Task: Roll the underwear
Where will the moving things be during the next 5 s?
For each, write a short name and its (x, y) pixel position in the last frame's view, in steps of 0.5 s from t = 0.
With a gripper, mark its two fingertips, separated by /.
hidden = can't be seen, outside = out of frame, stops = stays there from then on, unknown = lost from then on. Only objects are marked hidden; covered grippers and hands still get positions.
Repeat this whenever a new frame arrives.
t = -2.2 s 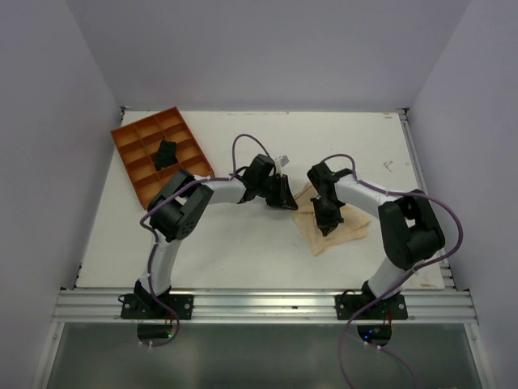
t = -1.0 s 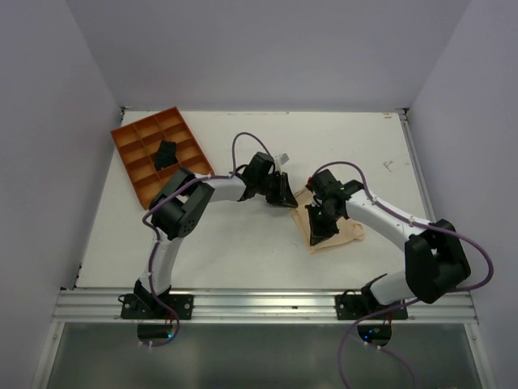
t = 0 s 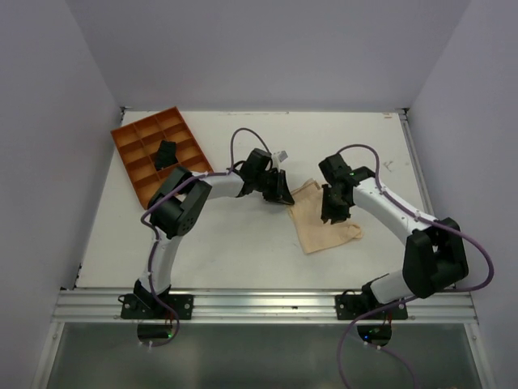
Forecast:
beige underwear: (321, 220) (320, 220) (318, 219) (317, 219) (316, 216) (315, 212) (307, 213) (301, 214) (300, 213) stops
robot's left gripper: (290, 202)/(293, 202) (288, 203)/(291, 202) (286, 203)/(288, 203) (282, 206)/(285, 206) (282, 206)/(284, 206) (279, 208)/(282, 208) (271, 210)/(277, 209) (274, 190)/(284, 190) (286, 188)/(295, 187) (287, 189)/(295, 189) (284, 186)/(291, 186)
robot's right gripper: (325, 221)/(331, 222) (351, 232)/(356, 233) (355, 230)/(360, 232) (335, 208)/(343, 211) (297, 195)/(297, 195) (294, 192)/(295, 192) (309, 178)/(313, 180) (323, 197)/(329, 199) (334, 208)/(342, 211) (339, 217)/(342, 218) (344, 222)/(344, 222)

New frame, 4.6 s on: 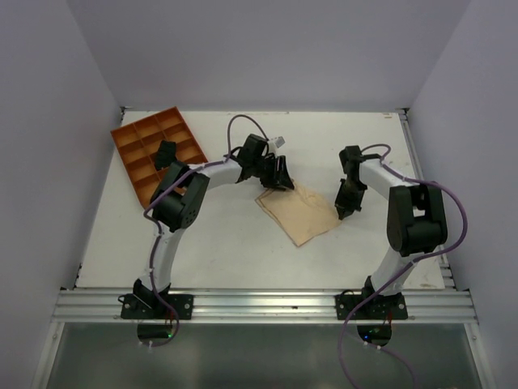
beige underwear: (299, 212) (298, 211) (299, 210) (301, 209) (301, 209) (301, 208) (302, 208) (303, 209) (294, 214) (289, 216) (289, 216)
robot's left gripper: (285, 187)/(293, 187) (284, 186)/(292, 185) (279, 183)/(287, 182) (261, 197)/(270, 198) (259, 199)/(267, 199) (259, 199)/(267, 199) (260, 198)/(268, 198) (261, 197)/(268, 197) (256, 195)/(267, 195) (249, 195)/(261, 196) (250, 198)/(256, 198)
robot's right gripper: (342, 218)/(342, 218) (345, 221)/(345, 221) (337, 201)/(342, 203) (290, 172)/(294, 172) (287, 182)/(289, 182) (286, 180)/(289, 181) (273, 181)/(275, 181) (283, 177)/(284, 177) (287, 174)/(292, 175) (281, 197)/(287, 196) (265, 231)/(273, 228)

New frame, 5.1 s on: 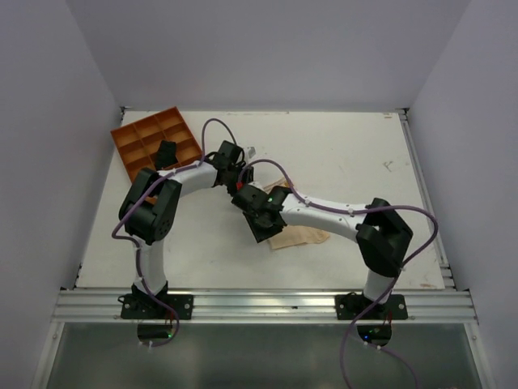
beige underwear: (289, 216) (290, 216) (289, 219) (283, 233) (275, 245) (275, 249) (279, 254) (283, 257) (283, 258) (289, 265) (291, 267)
robot's left gripper: (251, 198)/(255, 198) (250, 198)/(255, 199) (251, 199)/(255, 199) (230, 209)/(237, 208) (263, 212)/(263, 212) (274, 231)/(274, 231) (237, 175)/(243, 173) (193, 183)/(200, 180) (193, 189)/(199, 186) (221, 199)/(223, 197) (255, 217)/(256, 217)
robot's right gripper: (262, 238)/(269, 234) (267, 238)/(273, 234) (279, 244)/(279, 244) (270, 263)/(270, 263) (269, 272)/(269, 272) (278, 278)/(278, 278) (257, 256)/(265, 251) (240, 256)/(247, 249) (240, 252)/(243, 249) (253, 265)/(253, 265) (250, 265)/(250, 265)

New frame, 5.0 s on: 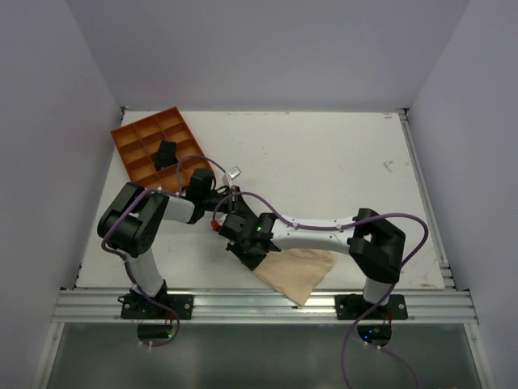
beige underwear: (291, 267) (291, 267) (289, 265) (300, 271) (295, 273) (270, 260) (264, 253) (264, 253) (264, 253) (263, 250) (263, 244)
robot's left gripper: (258, 220)/(258, 219) (260, 231)/(260, 231) (258, 229)/(259, 229) (243, 217)/(247, 216) (228, 230)/(233, 229) (198, 220)/(208, 215) (202, 228)/(214, 221) (213, 237)/(227, 231) (221, 233)/(231, 228) (228, 226)/(229, 226) (233, 215)/(233, 215)
robot's right gripper: (250, 266)/(250, 266) (249, 265)/(249, 265) (251, 262)/(251, 262) (265, 278)/(265, 278) (254, 275)/(254, 275) (233, 243)/(233, 243) (229, 230)/(236, 229) (252, 208)/(262, 205) (259, 215)/(268, 214) (262, 218)/(266, 217) (271, 213)/(275, 213)

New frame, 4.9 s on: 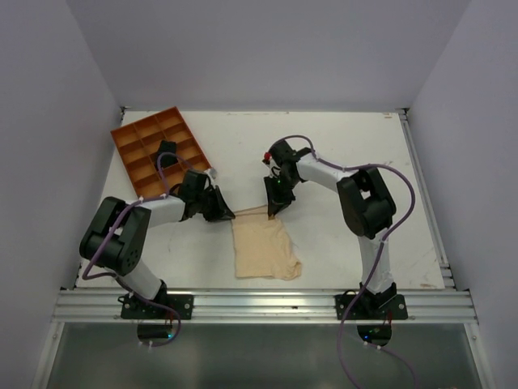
beige underwear: (263, 245) (264, 241) (265, 240) (265, 239) (265, 238) (265, 238) (260, 237) stops
robot's left gripper: (232, 216)/(233, 216) (234, 213)/(235, 212) (235, 211)/(236, 211) (236, 210)/(236, 210) (232, 211)/(239, 209) (237, 211)/(240, 210) (237, 207)/(237, 207) (235, 205)/(235, 205) (241, 197)/(241, 197) (257, 203)/(257, 203) (257, 206)/(257, 206)
robot's right gripper: (271, 214)/(273, 213) (277, 204)/(282, 203) (264, 202)/(265, 202) (269, 209)/(269, 209) (269, 209)/(269, 209) (269, 209)/(269, 209) (269, 209)/(269, 209) (266, 204)/(266, 204) (263, 205)/(263, 205) stops

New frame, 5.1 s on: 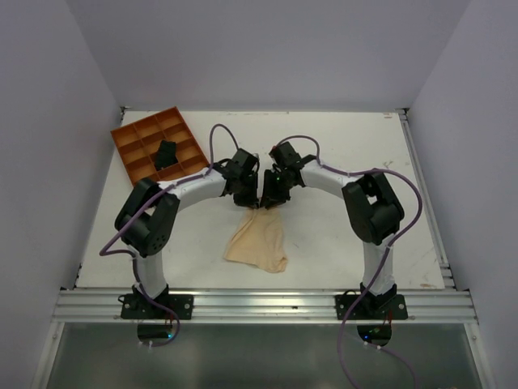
robot's left gripper: (257, 206)/(257, 206) (258, 204)/(258, 204) (259, 203)/(259, 203) (258, 202)/(258, 202) (257, 202)/(257, 202) (257, 202)/(257, 202) (267, 190)/(267, 190) (271, 198)/(271, 198) (272, 199)/(272, 199) (269, 199)/(276, 197) (269, 198)/(276, 197)
robot's right gripper: (262, 205)/(266, 206) (274, 196)/(282, 197) (272, 200)/(280, 201) (273, 204)/(280, 205) (273, 202)/(281, 203) (274, 203)/(275, 203) (274, 205)/(275, 205) (275, 205)/(275, 205) (272, 205)/(278, 207) stops

